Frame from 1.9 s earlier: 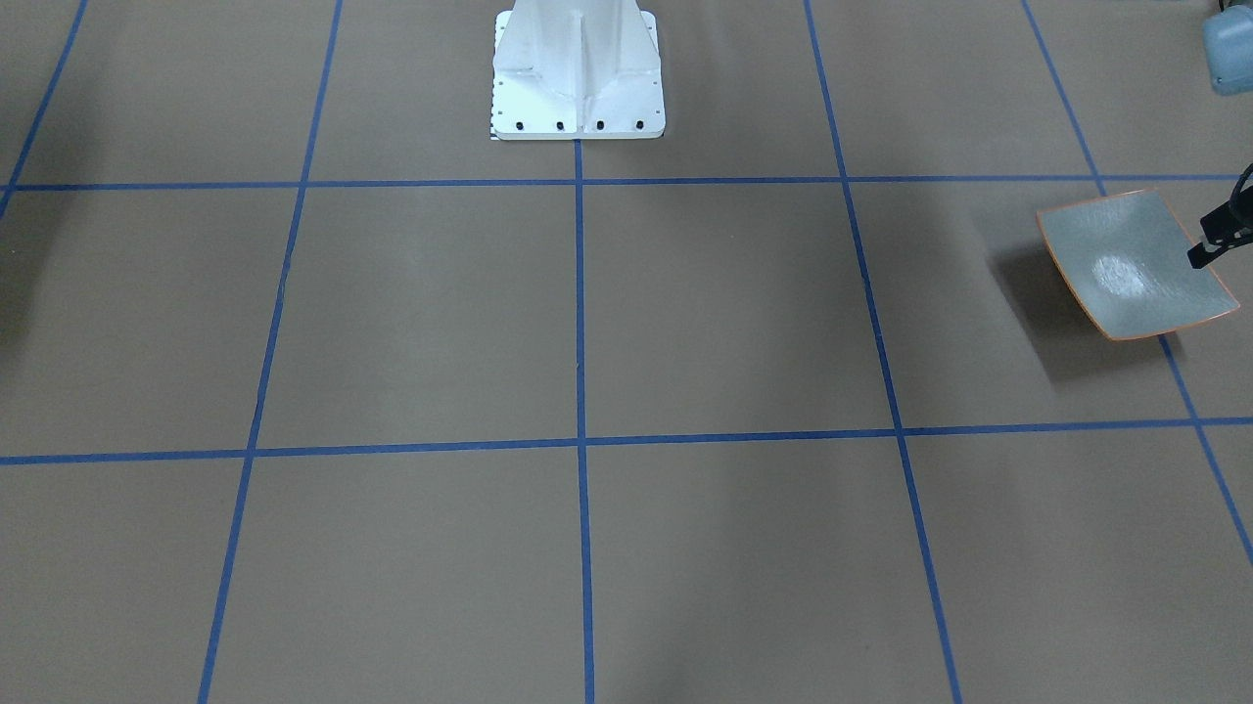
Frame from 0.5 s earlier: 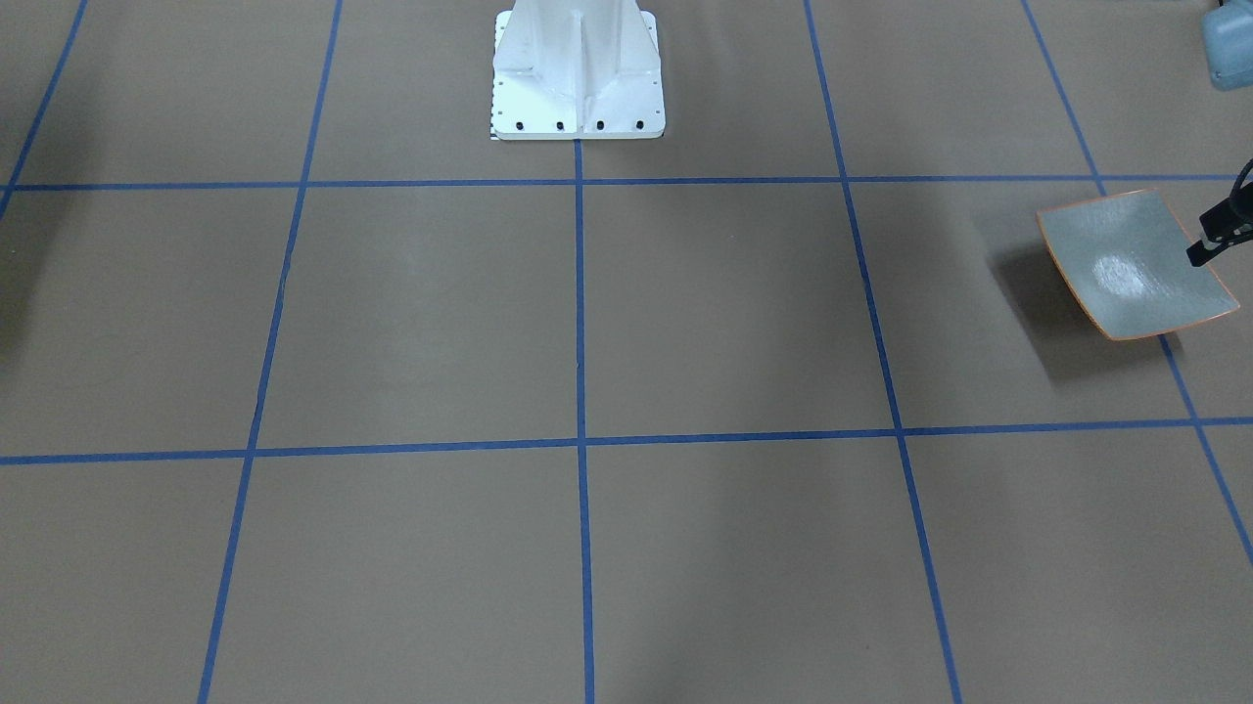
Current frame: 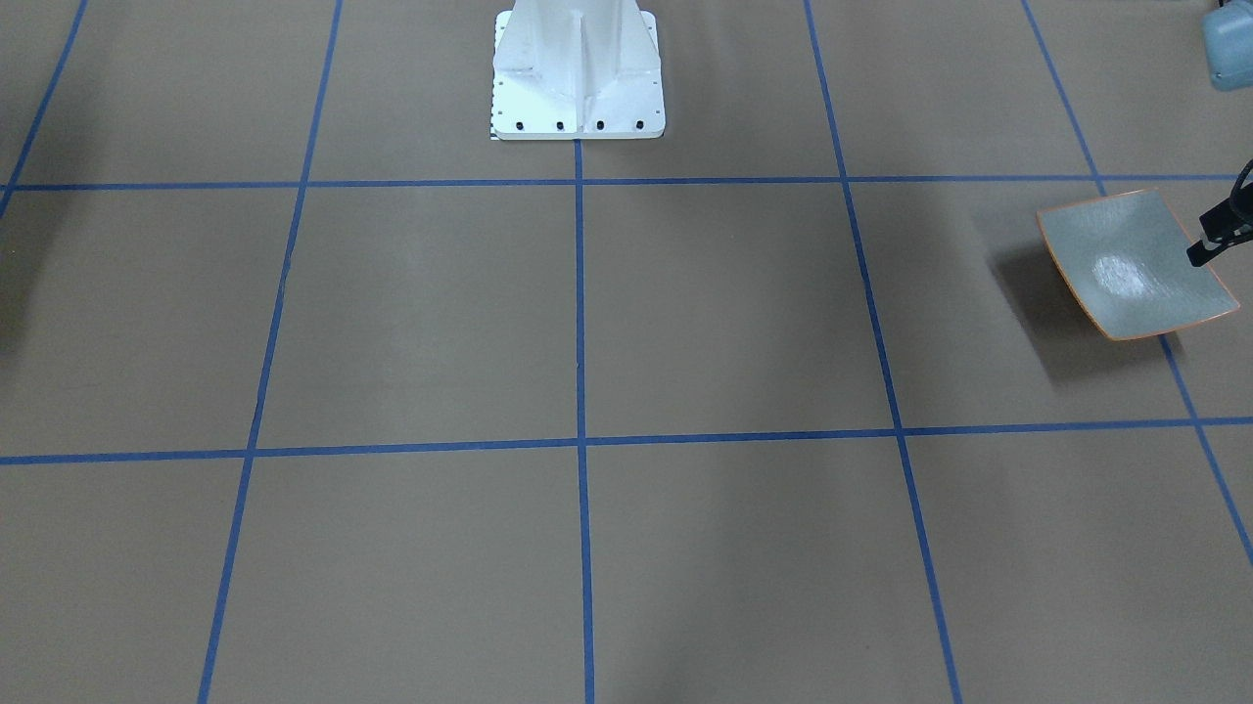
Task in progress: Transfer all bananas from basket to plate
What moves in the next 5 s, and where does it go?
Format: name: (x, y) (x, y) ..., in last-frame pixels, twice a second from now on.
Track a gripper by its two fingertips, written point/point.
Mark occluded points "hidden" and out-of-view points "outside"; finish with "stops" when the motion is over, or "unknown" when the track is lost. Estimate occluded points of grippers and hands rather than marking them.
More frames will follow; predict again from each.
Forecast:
yellow banana: hidden hidden hidden hidden hidden hidden hidden (237, 340) (308, 325) (421, 301) (534, 276)
robot's left gripper: outside/(1195, 260) outside/(1191, 259) outside/(1185, 256) outside/(1186, 256) outside/(1186, 256) outside/(1180, 266) (1151, 299)/(1078, 290) (943, 312)/(873, 294) (791, 313)/(726, 286) (705, 285)/(641, 243) (648, 250)/(589, 201)
robot's right gripper: outside outside outside outside outside outside outside (126, 377)/(96, 382) (348, 350)/(318, 355) (484, 318)/(454, 327) (543, 293)/(514, 304)

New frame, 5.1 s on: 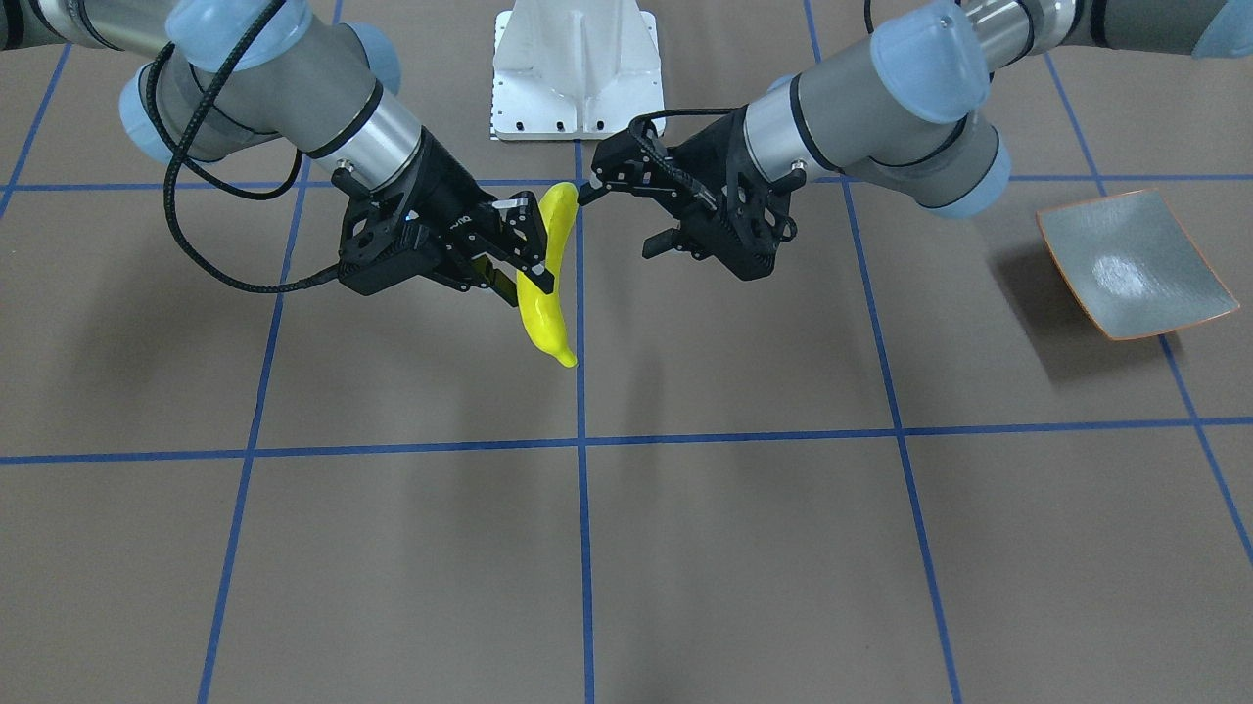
yellow banana: (546, 274) (571, 267) (580, 265) (641, 258) (713, 251) (796, 244) (999, 235) (1109, 236) (1145, 257) (1172, 279) (1153, 280)
robot's left gripper: (643, 248)/(584, 199) (617, 238)/(562, 189) (603, 231)/(555, 188) (585, 217)/(562, 197) (603, 213)/(580, 194) (781, 221)/(762, 208) (978, 219)/(961, 213) (1085, 219)/(1064, 219) (1149, 224)/(1124, 225) (1147, 250)/(1122, 252) (1152, 253)/(1122, 256)
robot's right gripper: (548, 290)/(519, 301) (572, 274)/(544, 285) (582, 267)/(554, 279) (583, 266)/(553, 279) (524, 244)/(460, 278) (365, 291)/(309, 309) (330, 320)/(275, 330) (323, 332)/(267, 340) (321, 334)/(266, 342) (312, 334)/(257, 341) (311, 331)/(256, 338)

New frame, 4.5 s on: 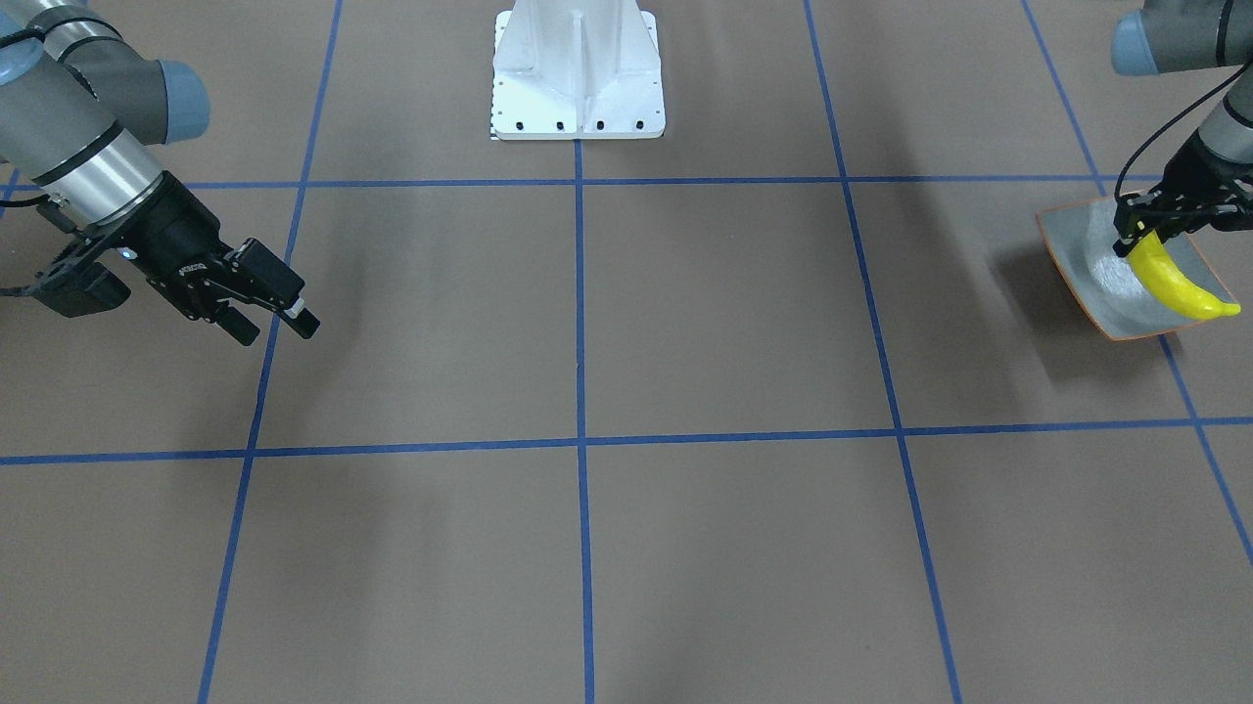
yellow banana: (1173, 280) (1153, 280) (1133, 280) stops
robot's left gripper: (1147, 250)/(1122, 252) (1152, 253)/(1121, 256) (1151, 247)/(1095, 248) (1139, 258)/(1080, 253) (1133, 270)/(1074, 263) stops
robot's right gripper: (312, 334)/(257, 341) (311, 331)/(256, 338) (286, 333)/(232, 340) (95, 328)/(35, 333) outside outside outside outside outside outside outside

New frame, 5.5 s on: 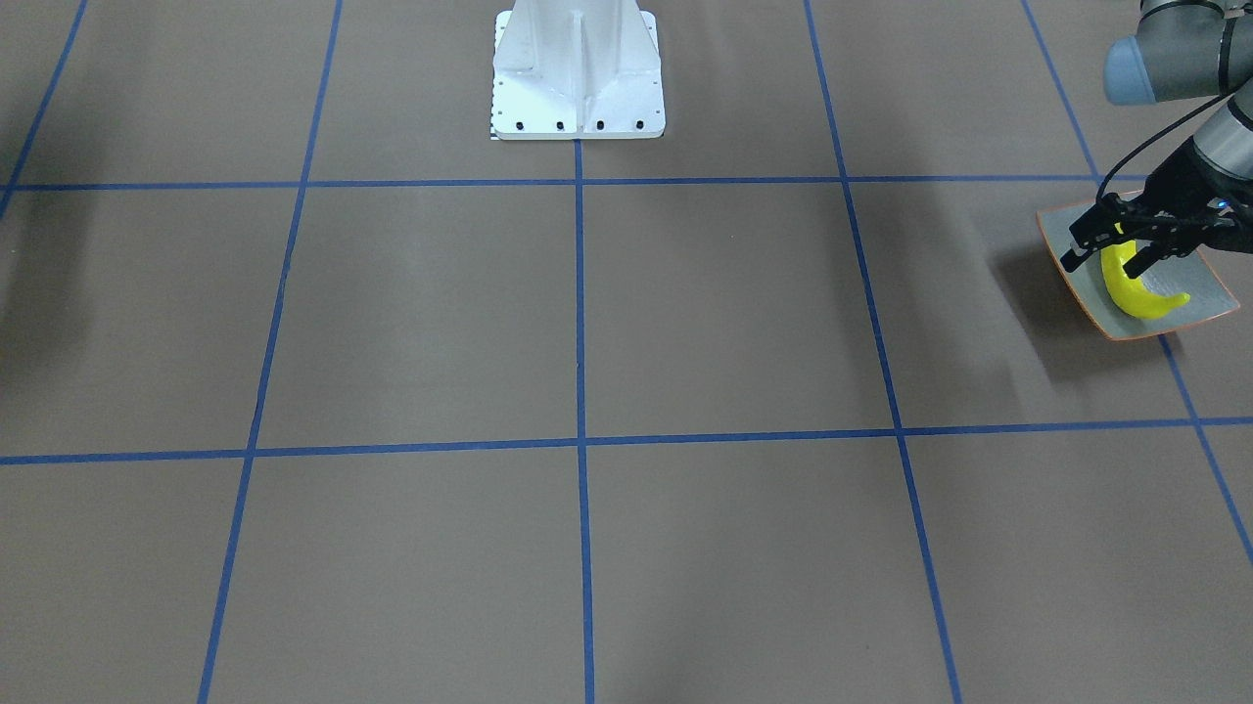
yellow banana: hidden hidden hidden hidden (297, 327) (393, 297) (444, 273) (457, 254) (465, 244) (470, 240) (478, 238)
robot's left gripper: (1126, 275)/(1067, 268) (1124, 277)/(1065, 270) (1100, 291)/(1042, 282) (966, 333)/(911, 323) (748, 303)/(688, 277) (617, 276)/(561, 229) (556, 228)/(507, 173) (538, 225)/(494, 164) (513, 219)/(472, 162) (496, 211)/(458, 157) (485, 204)/(457, 165)
robot's right gripper: outside outside outside (111, 357)/(75, 354) (365, 326)/(333, 327) (446, 295)/(415, 298) (463, 285)/(432, 289) (475, 262)/(445, 268) (481, 252)/(451, 258) (489, 246)/(459, 253) (492, 242)/(462, 250)

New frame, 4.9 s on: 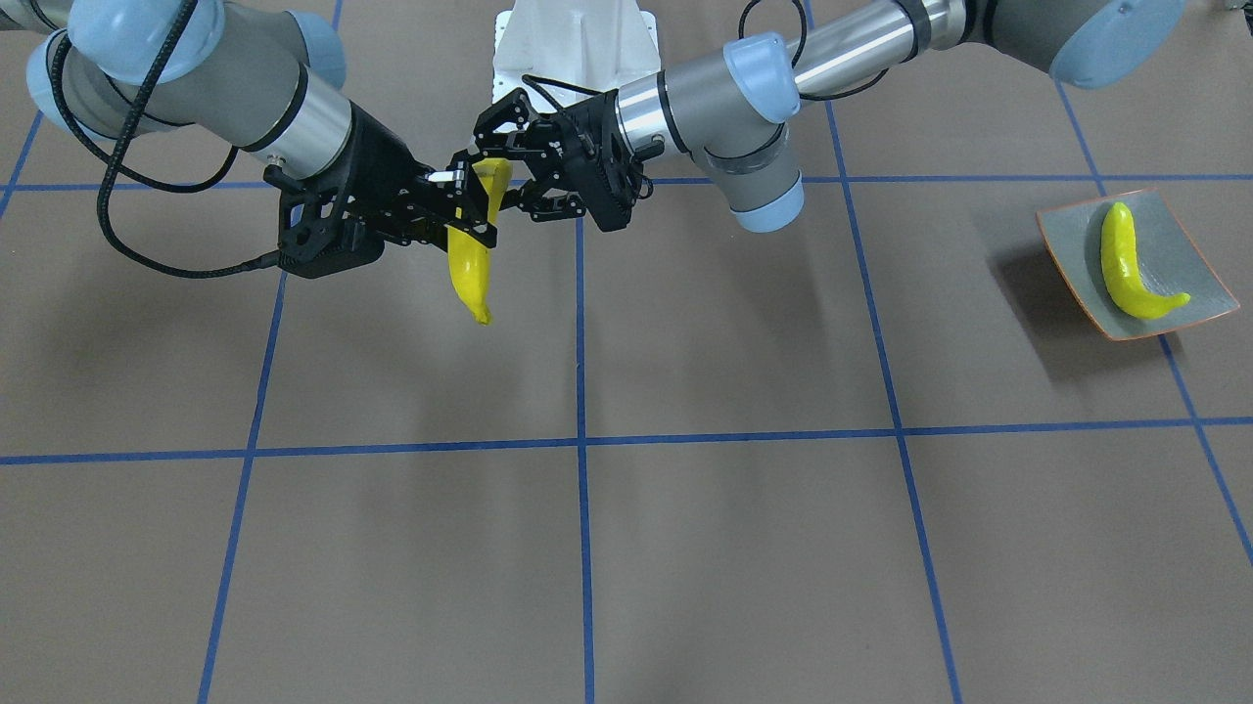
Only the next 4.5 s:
yellow banana: (474, 237) (497, 246) (520, 256) (729, 279) (978, 305) (1052, 304) (1106, 300) (1148, 296) (1132, 287) (1132, 281)
robot's left gripper: (487, 205)/(457, 163) (475, 197)/(457, 172) (502, 211)/(485, 187) (701, 256)/(685, 239) (950, 283)/(931, 268) (1091, 286)/(1066, 275) (1130, 281)/(1102, 274) (1136, 268)/(1108, 264) (1128, 252)/(1100, 247) (1129, 242)/(1101, 237)
robot's right gripper: (492, 242)/(462, 250) (491, 244)/(460, 254) (422, 253)/(358, 273) (301, 302)/(243, 312) (270, 330)/(212, 333) (262, 347)/(204, 348) (272, 350)/(213, 350) (280, 351)/(221, 350) (283, 353)/(225, 352) (290, 356)/(231, 355)

